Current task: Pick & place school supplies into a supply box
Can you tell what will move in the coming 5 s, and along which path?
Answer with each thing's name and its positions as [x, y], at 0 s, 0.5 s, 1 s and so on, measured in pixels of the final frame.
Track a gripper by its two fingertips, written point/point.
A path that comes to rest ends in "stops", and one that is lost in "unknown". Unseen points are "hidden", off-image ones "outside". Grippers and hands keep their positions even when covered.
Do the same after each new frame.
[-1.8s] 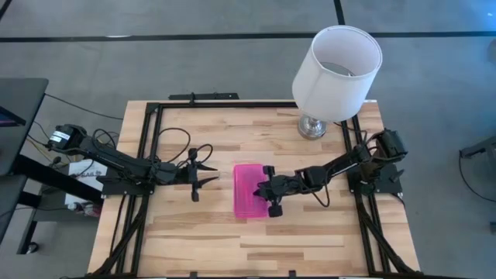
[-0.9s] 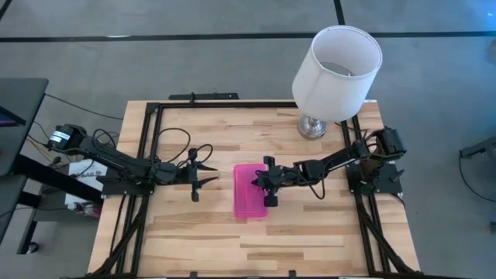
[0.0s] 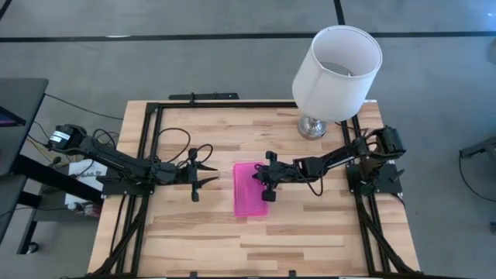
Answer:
robot's left gripper: [218, 170]/[219, 177] [224, 184]/[223, 190] [241, 187]/[239, 193] [242, 185]/[241, 191] [242, 185]/[241, 191] [239, 176]/[239, 182] [205, 152]/[206, 158] [190, 148]/[192, 154] stops
robot's right gripper: [253, 177]/[253, 177] [252, 178]/[252, 178] [256, 186]/[256, 186] [260, 187]/[260, 187] [260, 186]/[260, 186] [256, 186]/[256, 186] [279, 159]/[279, 159] [292, 151]/[292, 151] [296, 154]/[296, 154] [305, 159]/[305, 159] [309, 159]/[309, 159]

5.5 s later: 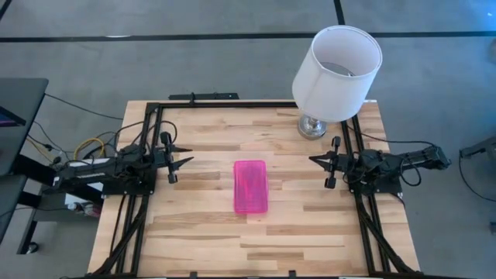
robot's right gripper: [309, 158]/[309, 158] [310, 157]/[310, 157] [310, 159]/[310, 159] [309, 159]/[310, 159] [309, 170]/[309, 170] stops

